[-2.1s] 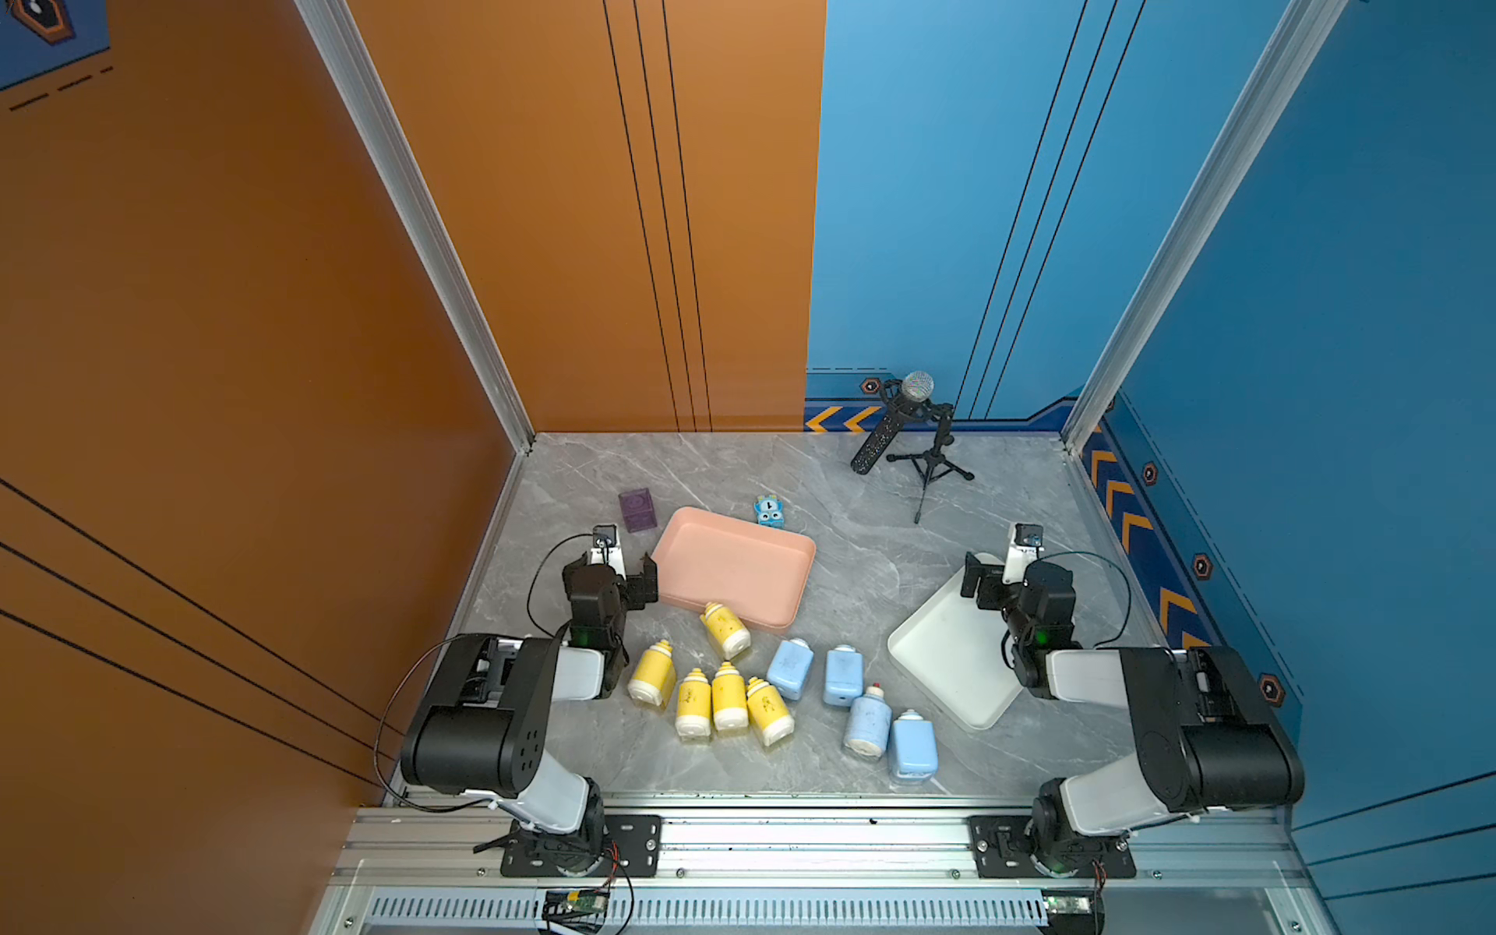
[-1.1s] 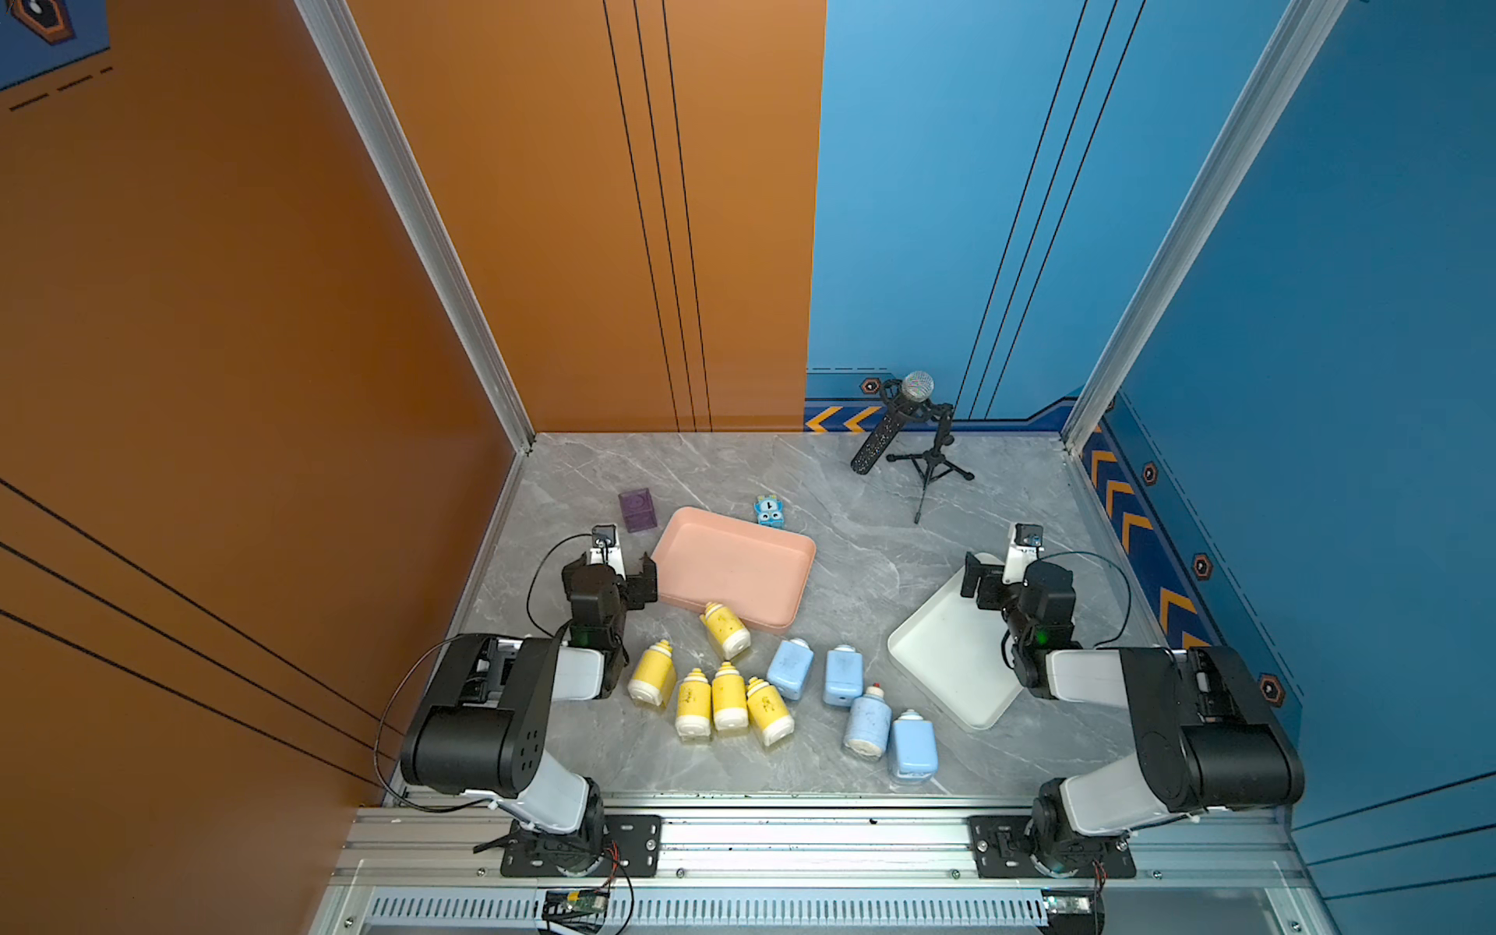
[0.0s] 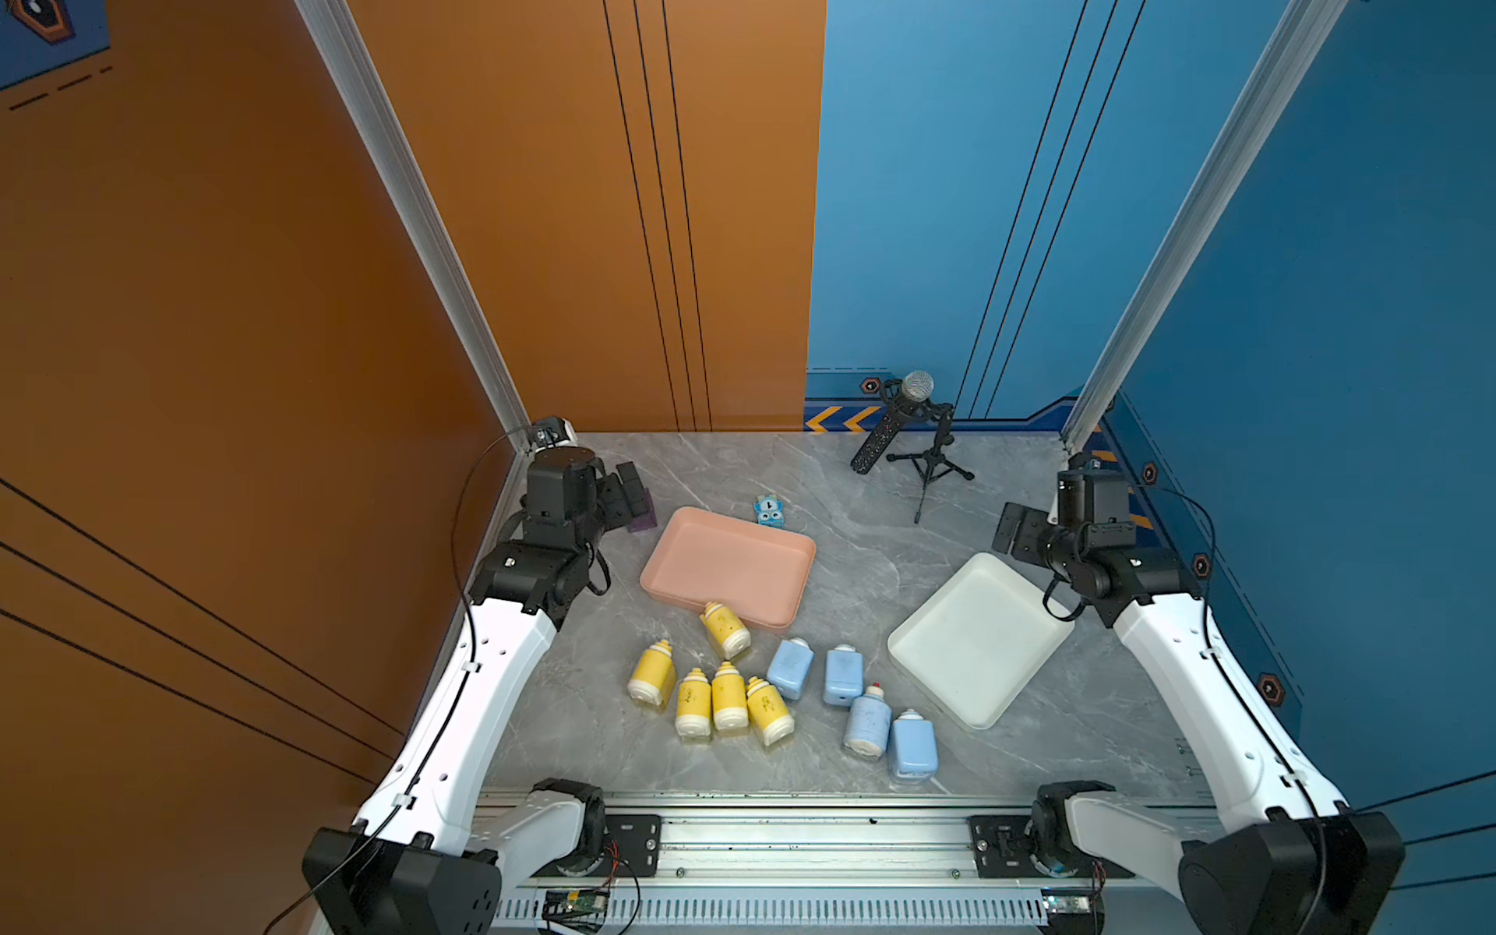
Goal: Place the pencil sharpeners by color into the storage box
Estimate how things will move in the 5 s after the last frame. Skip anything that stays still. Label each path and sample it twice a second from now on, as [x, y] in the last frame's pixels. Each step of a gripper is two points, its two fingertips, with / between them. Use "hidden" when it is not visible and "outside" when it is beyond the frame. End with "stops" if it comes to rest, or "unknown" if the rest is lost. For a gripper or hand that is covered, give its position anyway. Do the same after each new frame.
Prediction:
robot's left gripper: [564, 492]/[629, 472] [585, 507]/[653, 493] [587, 520]/[654, 507] [590, 521]/[657, 509] stops
robot's right gripper: [1004, 522]/[1070, 541] [925, 611]/[977, 602] [916, 662]/[952, 652] [897, 670]/[924, 662] [906, 657]/[913, 656] [901, 612]/[904, 612] [886, 600]/[898, 600] [892, 584]/[911, 584] [920, 655]/[958, 654] [914, 704]/[965, 701] [906, 727]/[957, 726]

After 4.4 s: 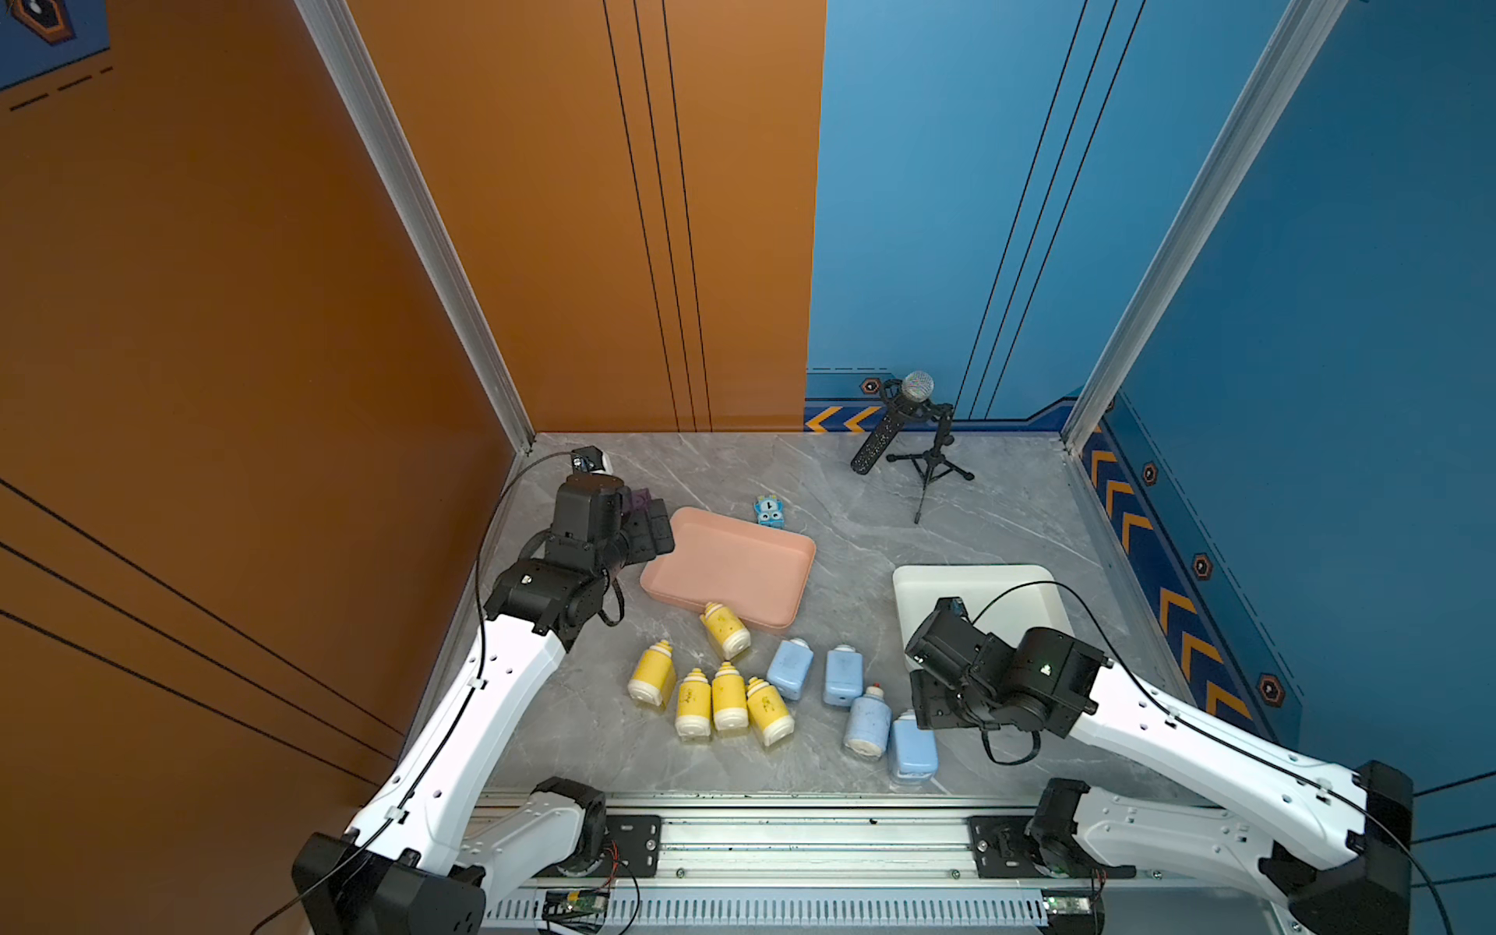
boxy blue pencil sharpener: [914, 746] [914, 746] [914, 746] [914, 746] [914, 746] [918, 747] [933, 710] [946, 656] [941, 637] stops
robot's right gripper: [916, 701]/[966, 699] [907, 724]/[958, 723] [896, 728]/[948, 729] [897, 735]/[946, 737] [893, 743]/[937, 744] [896, 744]/[933, 744] [910, 707]/[948, 708] [929, 648]/[967, 650] [921, 633]/[956, 631] stops

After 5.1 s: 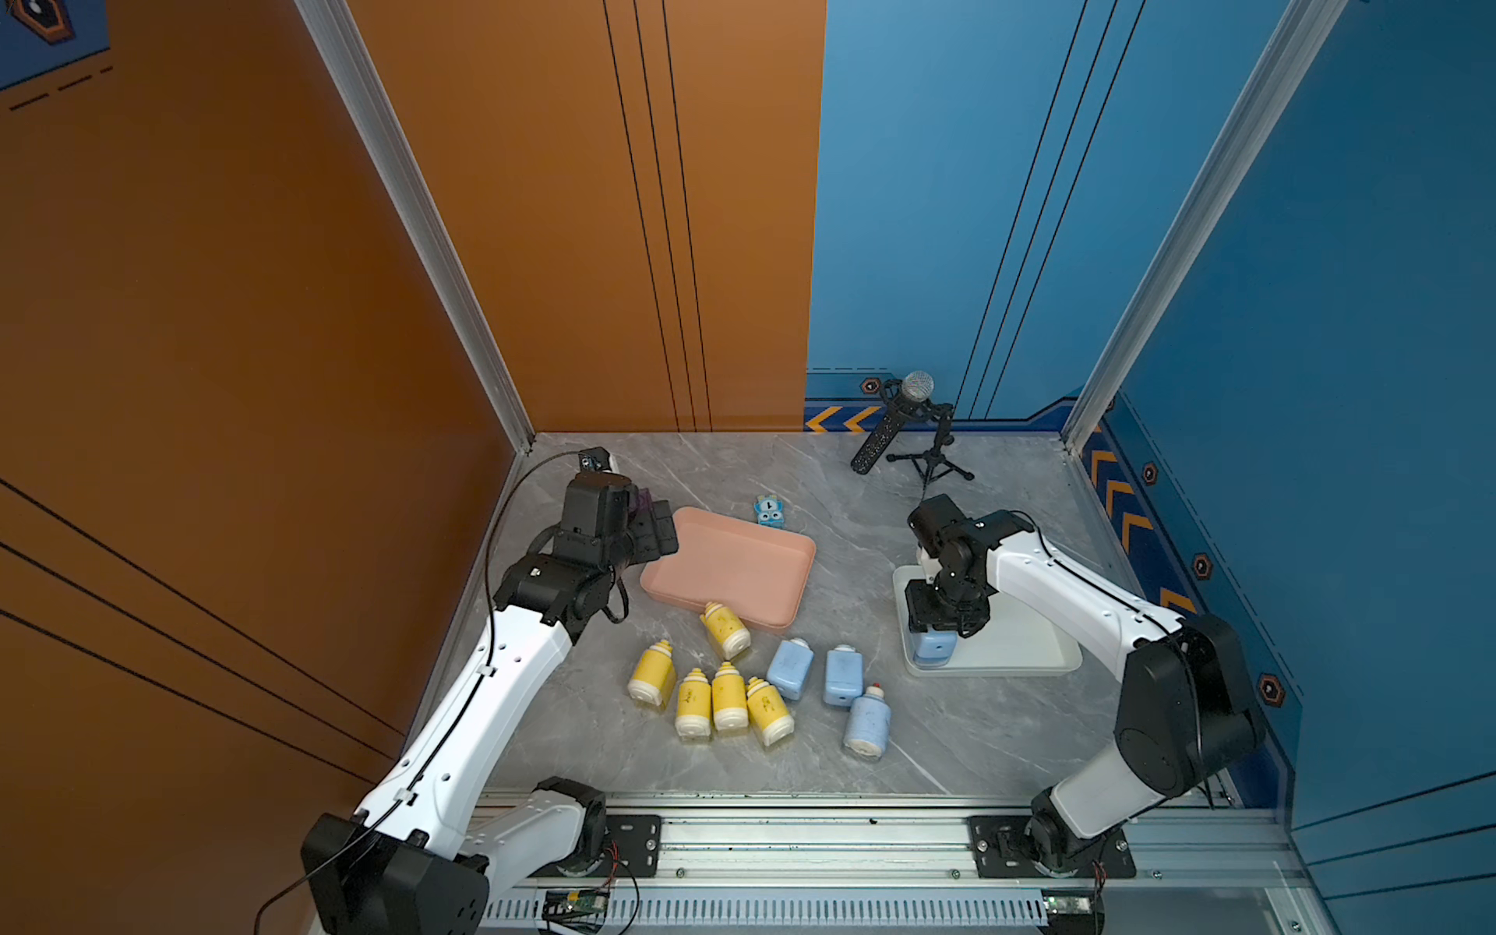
robot's right gripper: [914, 628]/[947, 628] [912, 633]/[945, 633] [911, 638]/[944, 638] [910, 639]/[943, 639] [909, 640]/[944, 640] [905, 639]/[949, 639] [919, 630]/[967, 631] [906, 697]/[956, 696] [868, 721]/[924, 719] [848, 722]/[903, 721] [842, 725]/[892, 724]

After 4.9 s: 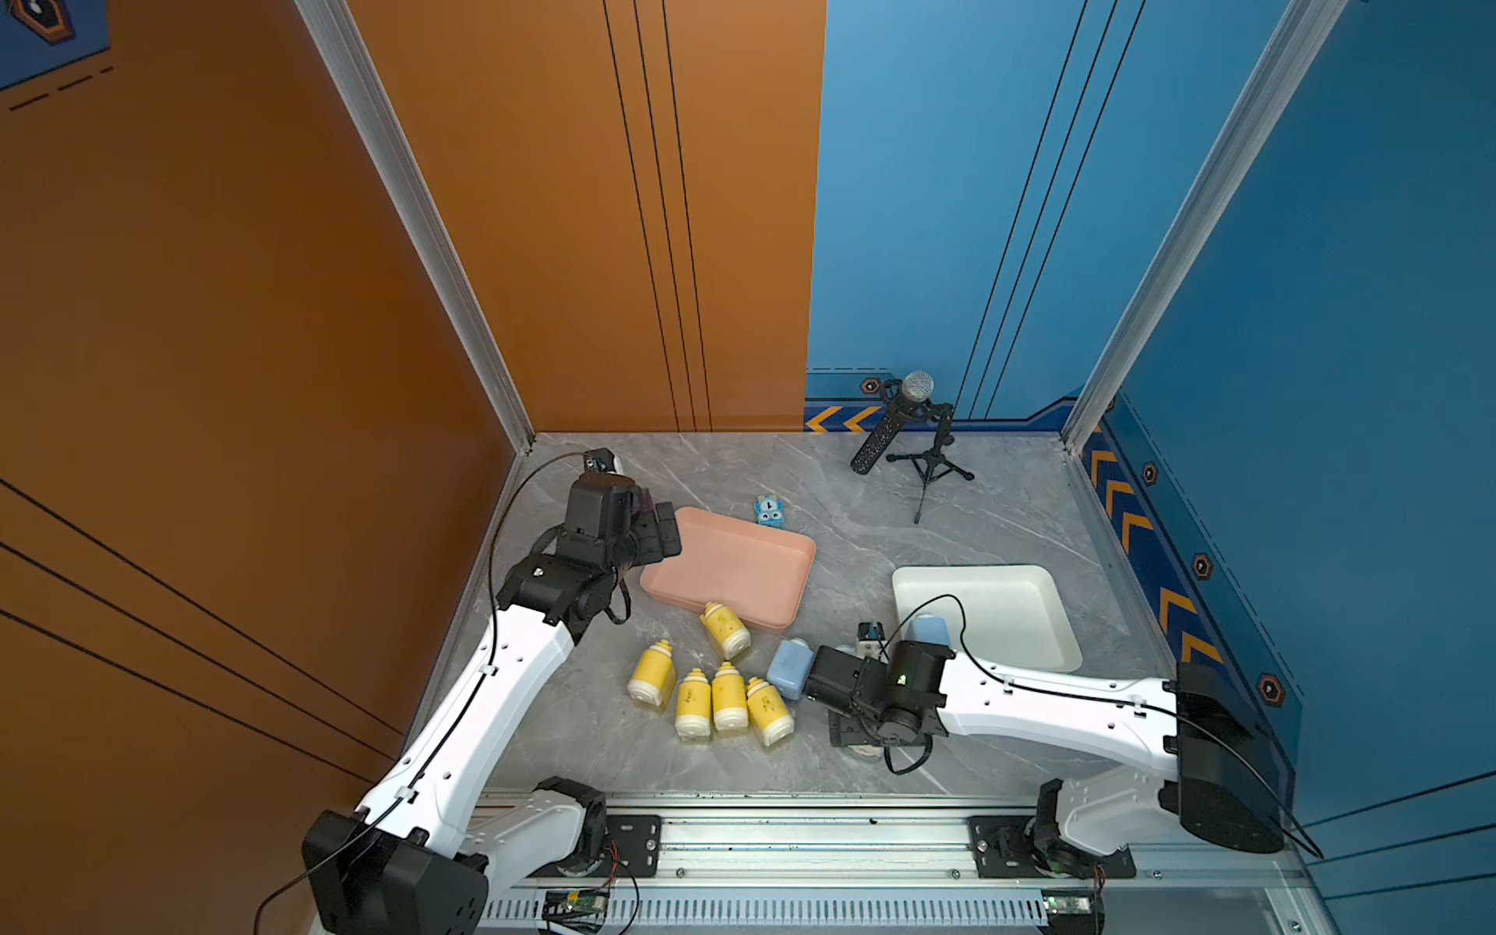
rounded blue pencil sharpener: [867, 725] [867, 725] [867, 725] [867, 725] [891, 727] hidden [991, 669] [992, 658] [993, 640] [984, 624] [982, 626]
robot's right gripper: [842, 723]/[894, 723] [845, 729]/[887, 727] [845, 731]/[887, 727] [848, 733]/[885, 728] [869, 734]/[907, 729] [899, 729]/[938, 724] [954, 685]/[995, 683] [982, 661]/[1023, 660] [972, 645]/[1010, 645] [962, 628]/[1000, 627] [962, 631]/[999, 631]

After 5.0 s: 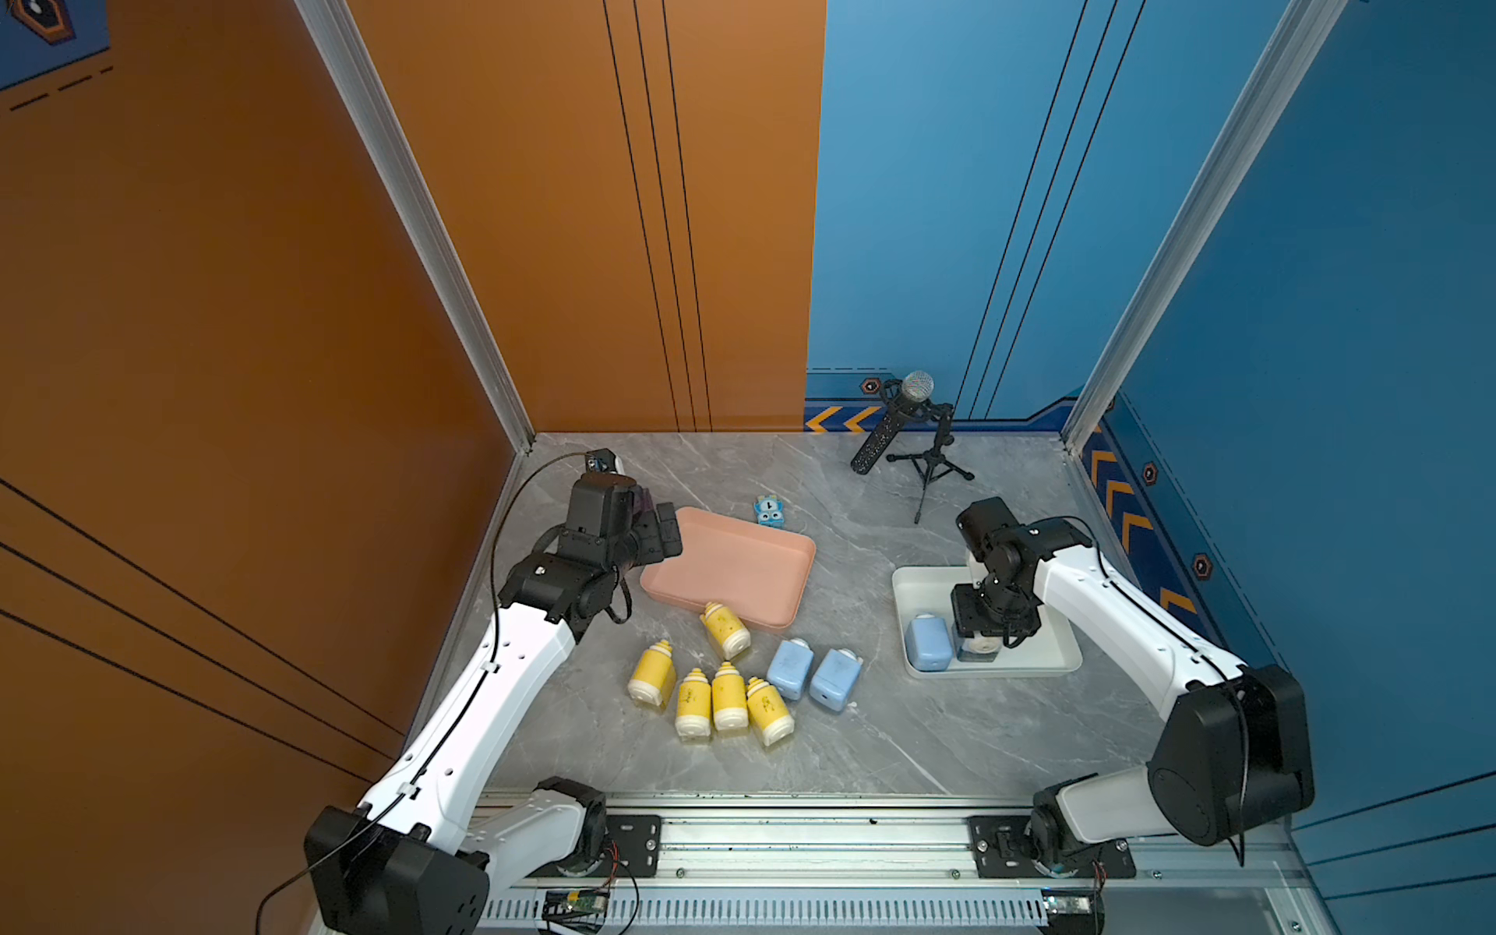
robot's right gripper: [962, 631]/[999, 631] [960, 634]/[996, 634] [956, 637]/[992, 637] [953, 640]/[989, 640] [952, 643]/[988, 644] [951, 645]/[987, 645] [951, 646]/[987, 646] [949, 647]/[988, 647] [955, 640]/[996, 639] [941, 649]/[987, 649] [868, 679]/[920, 688]

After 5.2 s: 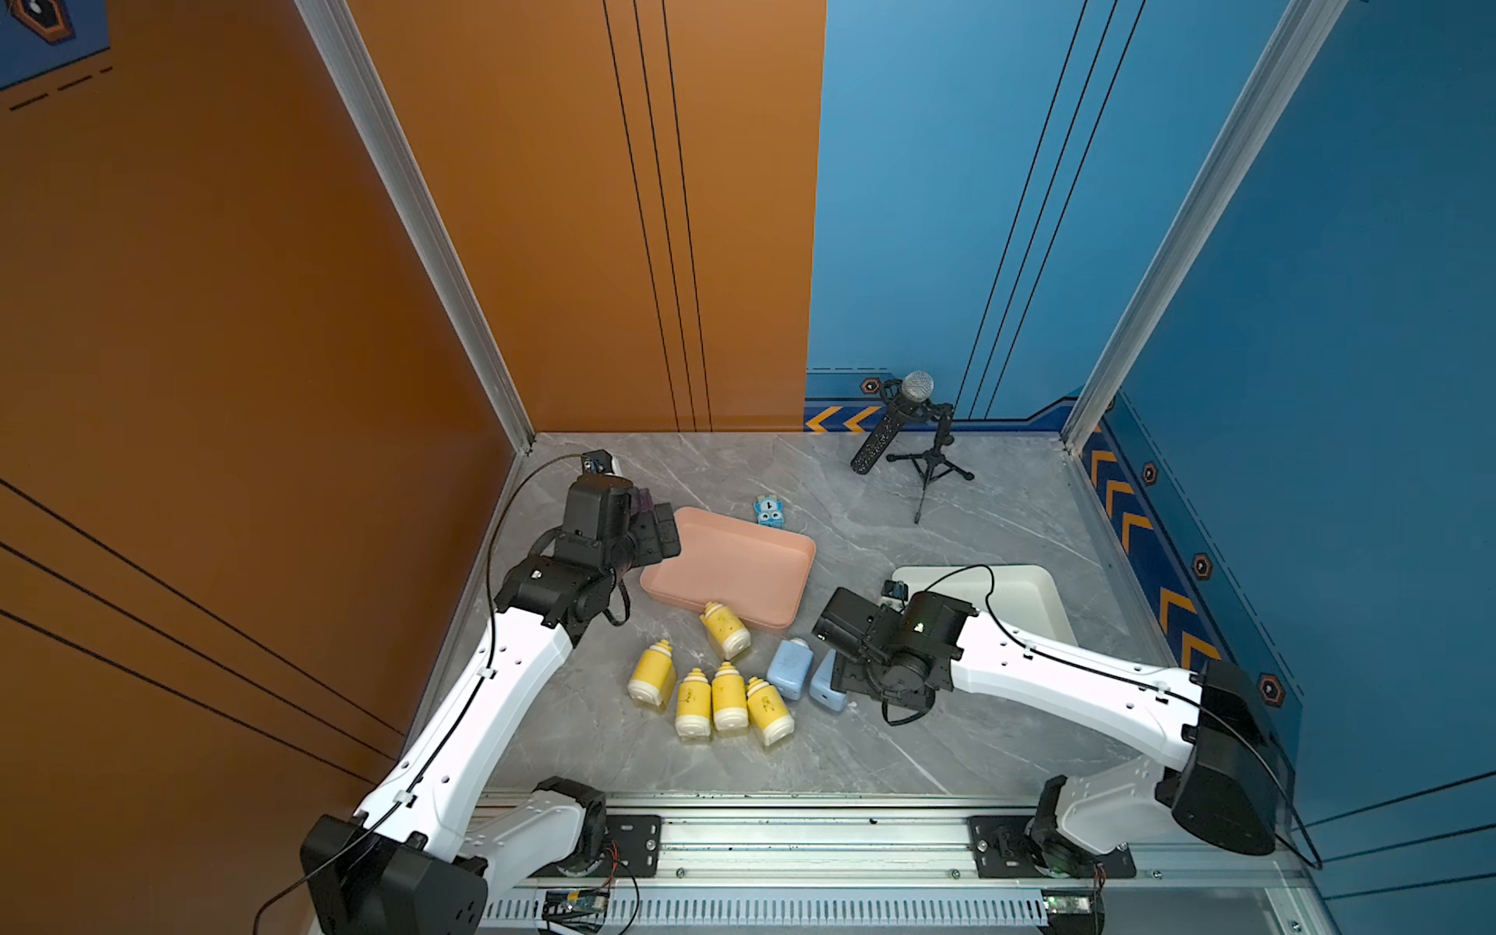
boxy blue pencil sharpener: [834, 678] [834, 678] [834, 678] [838, 681] [841, 684] [892, 657] [958, 625] [1022, 610] [1022, 613] [1015, 624] [1012, 631]
robot's right gripper: [846, 675]/[898, 688] [818, 665]/[868, 680] [813, 668]/[859, 683] [815, 671]/[857, 684] [822, 678]/[856, 687] [852, 675]/[888, 677] [939, 615]/[978, 615] [1006, 604]/[1046, 603] [1003, 608]/[1041, 605] [994, 621]/[1030, 620] [991, 629]/[1027, 629]

